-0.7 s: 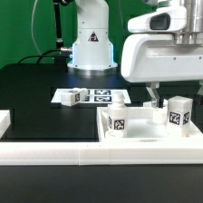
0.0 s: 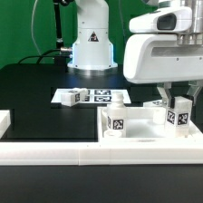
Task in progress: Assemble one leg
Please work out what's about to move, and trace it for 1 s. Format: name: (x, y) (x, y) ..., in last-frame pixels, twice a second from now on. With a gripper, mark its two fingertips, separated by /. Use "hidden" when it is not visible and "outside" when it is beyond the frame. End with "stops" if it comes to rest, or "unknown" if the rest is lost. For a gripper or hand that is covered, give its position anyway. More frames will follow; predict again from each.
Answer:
gripper: (172, 107)/(186, 106) (171, 106)/(188, 106) (168, 106)/(185, 107)

